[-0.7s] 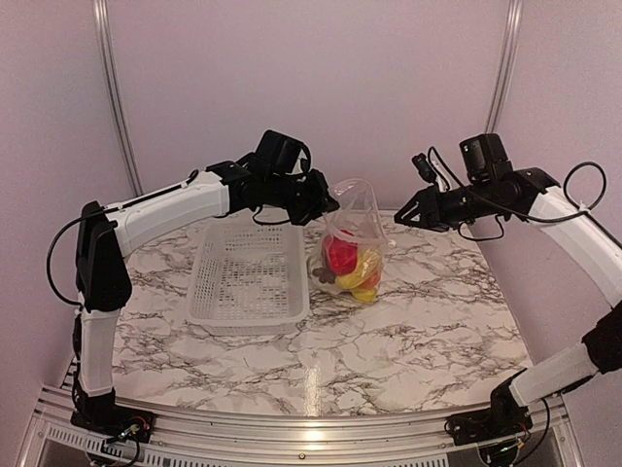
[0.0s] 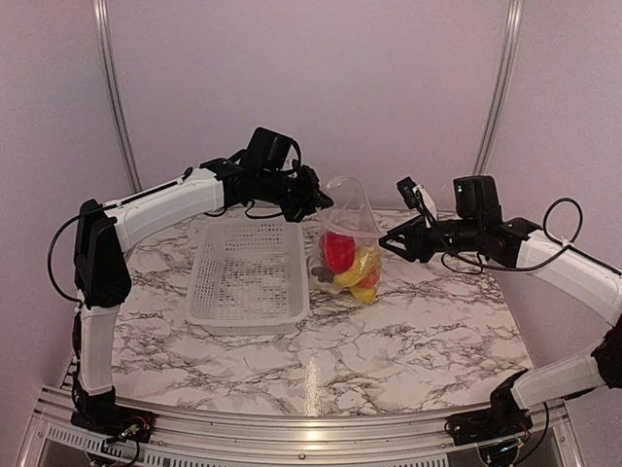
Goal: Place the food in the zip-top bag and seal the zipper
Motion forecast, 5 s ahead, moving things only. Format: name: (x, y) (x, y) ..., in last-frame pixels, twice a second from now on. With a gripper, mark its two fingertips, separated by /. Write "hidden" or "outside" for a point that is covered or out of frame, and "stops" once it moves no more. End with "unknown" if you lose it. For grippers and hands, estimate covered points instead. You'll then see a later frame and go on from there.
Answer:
clear zip-top bag of toy food: (348, 244) (347, 241) (360, 245) (363, 264) (348, 280) (343, 285) (343, 283) (341, 289) (340, 295) stops
robot's left gripper: (331, 203)/(331, 203) (327, 201)/(327, 201) (324, 199)/(329, 191) (304, 169)/(325, 159) (310, 173)/(331, 196) (348, 229)/(356, 255) (352, 243)/(353, 245) (361, 239)/(361, 239) (362, 244)/(362, 244) (358, 248)/(358, 248) (354, 242)/(355, 243)
robot's right gripper: (380, 242)/(388, 236) (376, 242)/(377, 241) (381, 208)/(382, 207) (375, 218)/(376, 217) (376, 229)/(377, 228) (368, 247)/(369, 246) (369, 246)/(372, 242) (372, 245)/(376, 239) (370, 234)/(374, 229) (365, 242)/(368, 237) (368, 237)/(368, 237)

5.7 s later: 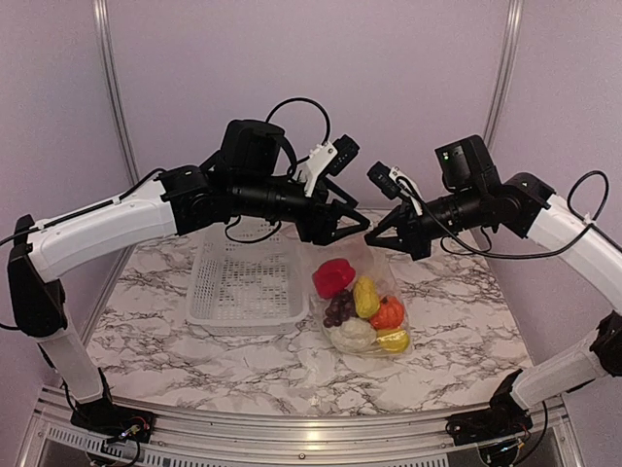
clear zip-top bag of toy food: (355, 292) (341, 300) (346, 298) (342, 300) (348, 294) (354, 284) (357, 282) (360, 275) (373, 250) (369, 255) (366, 264)
robot's left gripper: (355, 205)/(368, 224) (358, 215)/(368, 232) (365, 229)/(368, 235) (364, 232)/(365, 233) (351, 234)/(352, 236) (314, 255)/(315, 257) (292, 274)/(293, 276) (284, 282)/(285, 283) (321, 202)/(323, 204) (309, 260)/(318, 267) (259, 190)/(293, 193)
robot's right gripper: (366, 240)/(366, 240) (364, 242)/(364, 242) (365, 244)/(365, 244) (364, 244)/(364, 244) (372, 231)/(372, 231) (382, 222)/(382, 222) (388, 220)/(388, 220) (388, 220)/(388, 220) (395, 178)/(395, 178) (414, 251)/(418, 248) (419, 189)/(453, 184)

